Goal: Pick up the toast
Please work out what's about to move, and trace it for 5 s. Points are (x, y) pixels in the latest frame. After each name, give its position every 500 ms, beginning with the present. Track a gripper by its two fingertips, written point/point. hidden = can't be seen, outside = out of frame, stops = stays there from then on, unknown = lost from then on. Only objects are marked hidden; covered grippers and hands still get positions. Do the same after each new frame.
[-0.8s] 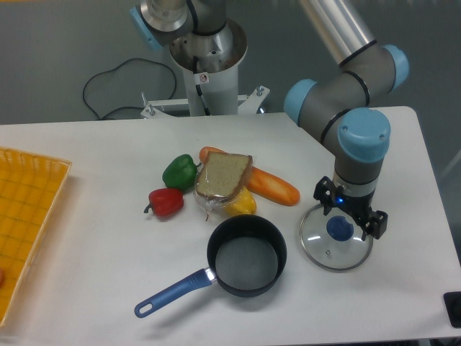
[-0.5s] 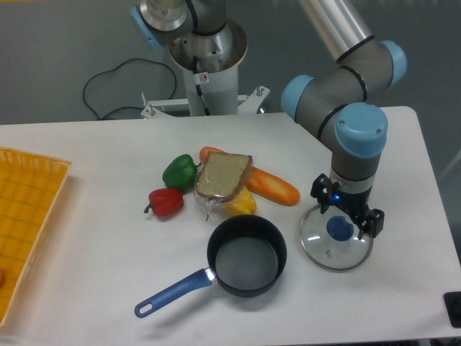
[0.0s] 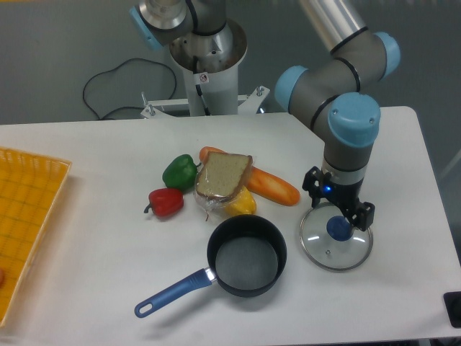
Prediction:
gripper: (352, 232)/(319, 207) (331, 215)/(296, 194) (296, 203)/(262, 185) (270, 191)/(238, 169) (261, 188)/(230, 167) (257, 187)/(227, 166) (257, 186)/(228, 165) (255, 184)/(226, 163) (253, 184)/(225, 163) (246, 178)/(229, 165) (241, 171)/(236, 168)

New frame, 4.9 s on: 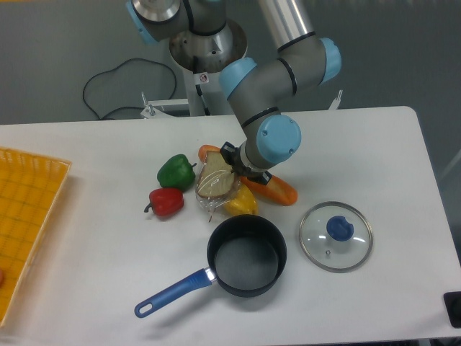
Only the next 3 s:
toast slice in plastic wrap: (218, 178) (222, 178) (227, 176) (232, 173) (246, 181) (254, 192) (255, 202)
gripper: (242, 172)/(235, 167) (243, 169)/(239, 166) (245, 161)/(241, 157) (253, 158)/(249, 154) (269, 165)/(265, 162) (275, 178)/(271, 174) (274, 187)/(269, 184)

